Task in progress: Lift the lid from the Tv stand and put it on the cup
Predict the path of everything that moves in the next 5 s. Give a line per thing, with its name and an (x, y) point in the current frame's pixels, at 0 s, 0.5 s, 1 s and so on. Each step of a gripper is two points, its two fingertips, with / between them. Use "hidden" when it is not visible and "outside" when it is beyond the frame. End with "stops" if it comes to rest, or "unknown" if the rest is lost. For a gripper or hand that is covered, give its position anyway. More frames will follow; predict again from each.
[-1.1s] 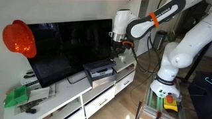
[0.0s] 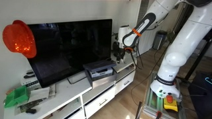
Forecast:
small round lid: (119, 68) (119, 68) (119, 68) (119, 68) (119, 68) (119, 68) (119, 68) (119, 66) (119, 61) (120, 58) (120, 56)
gripper: (122, 59)/(118, 63) (121, 61)/(118, 64) (123, 61)/(120, 65) (122, 64)/(119, 68) (120, 66)/(118, 69) (118, 69)/(118, 71) (118, 69)/(117, 70) (117, 68)/(117, 68) (119, 62)/(119, 62) (119, 57)/(119, 58) (120, 55)/(120, 56)

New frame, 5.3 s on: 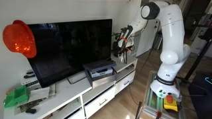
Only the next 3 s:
gripper: (120, 56)/(120, 56) (120, 56)/(120, 56) (120, 56)/(120, 56) (120, 56)/(120, 56) (121, 56)/(119, 57) (122, 52)/(118, 55) (125, 48)/(120, 51)

